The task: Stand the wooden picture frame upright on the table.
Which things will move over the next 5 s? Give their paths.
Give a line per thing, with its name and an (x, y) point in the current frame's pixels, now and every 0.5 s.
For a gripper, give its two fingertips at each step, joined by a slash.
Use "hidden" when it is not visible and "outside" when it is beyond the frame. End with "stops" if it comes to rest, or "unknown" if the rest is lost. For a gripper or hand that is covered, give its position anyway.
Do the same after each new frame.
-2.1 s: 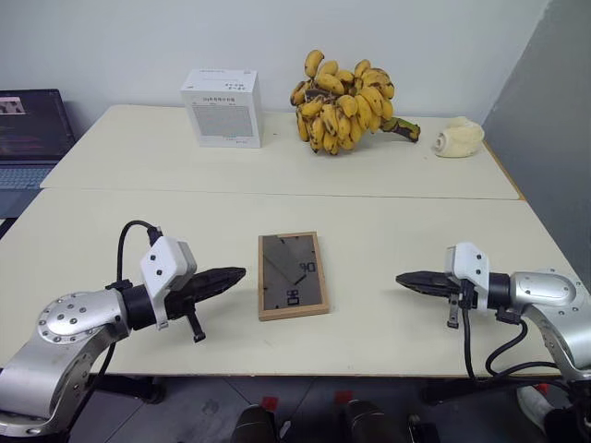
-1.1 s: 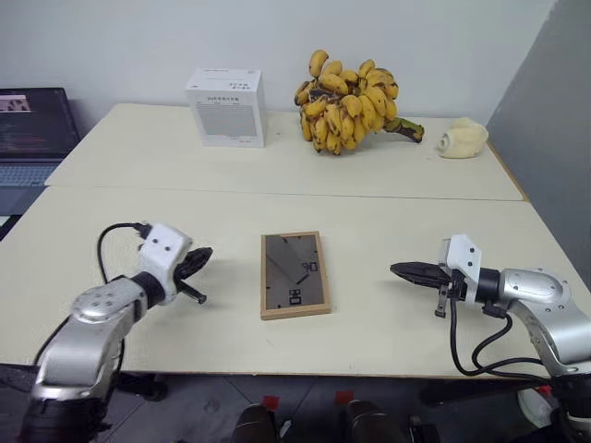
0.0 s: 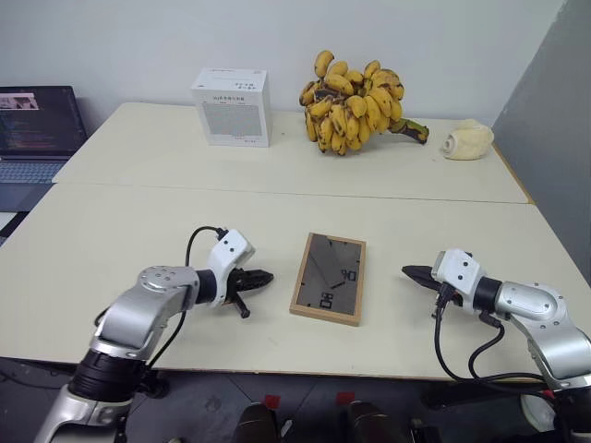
wooden picture frame: (330, 279) (330, 279) (330, 279) (330, 281) (326, 279) (324, 272) (311, 239) (319, 204) (329, 193) (335, 184) (330, 183)
left gripper: (273, 277)/(272, 275) (286, 295)/(284, 294) (301, 304)/(297, 304) (318, 301)/(311, 304) (328, 299)/(320, 300) (322, 293)/(318, 293) (313, 262)/(309, 263) (322, 235)/(319, 236) (328, 223)/(324, 222) (331, 211)/(328, 210) (327, 209)/(324, 207)
right gripper: (403, 269)/(403, 268) (399, 273)/(399, 271) (386, 274)/(386, 271) (354, 263)/(354, 261) (341, 259)/(341, 257) (355, 255)/(355, 252) (392, 231)/(399, 221) (329, 174)/(364, 141) (316, 182)/(350, 151) (307, 188)/(341, 159) (323, 192)/(354, 161)

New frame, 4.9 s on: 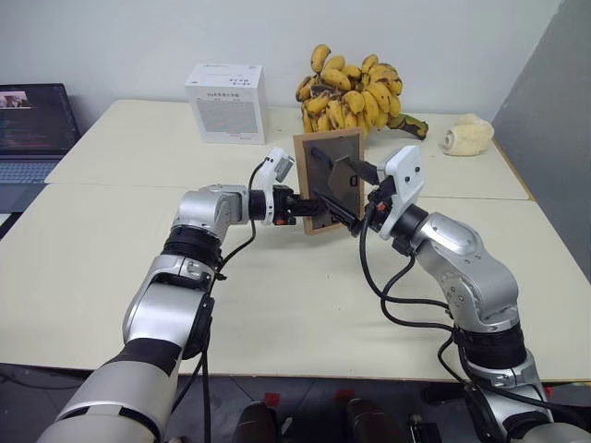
wooden picture frame: (331, 182) (329, 188) (325, 216) (320, 237) (321, 236) (321, 238) (323, 250) (326, 234) (309, 186) (317, 195) (305, 226)
left gripper: (327, 208)/(324, 206) (326, 213)/(323, 210) (319, 244)/(316, 242) (313, 268)/(310, 265) (314, 268)/(311, 265) (315, 268)/(311, 267) (321, 268)/(314, 271) (285, 257)/(277, 233) (249, 311)/(226, 281) (234, 269)/(201, 247) (242, 259)/(211, 235)
right gripper: (313, 190)/(344, 161) (362, 198)/(391, 161) (360, 201)/(378, 170) (353, 197)/(362, 174) (349, 199)/(350, 186) (347, 201)/(343, 195) (347, 212)/(343, 206) (350, 200)/(346, 194) (331, 191)/(332, 177) (319, 238)/(326, 227) (305, 270)/(313, 256)

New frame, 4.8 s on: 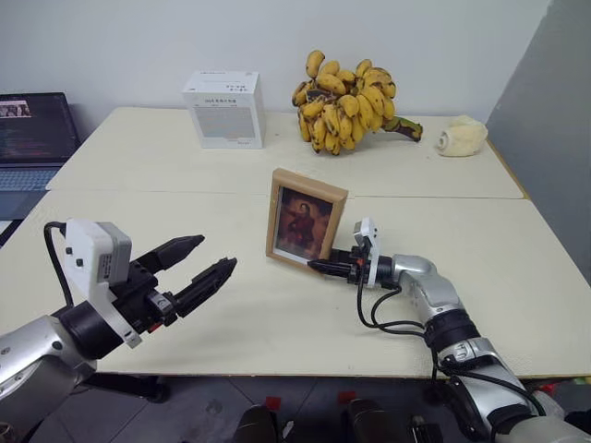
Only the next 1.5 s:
left gripper: (236, 259)/(205, 237) (249, 258)/(219, 233) (248, 263)/(222, 237) (252, 266)/(228, 237)
right gripper: (307, 263)/(314, 252) (302, 281)/(312, 261) (344, 262)/(356, 237) (358, 253)/(373, 227)

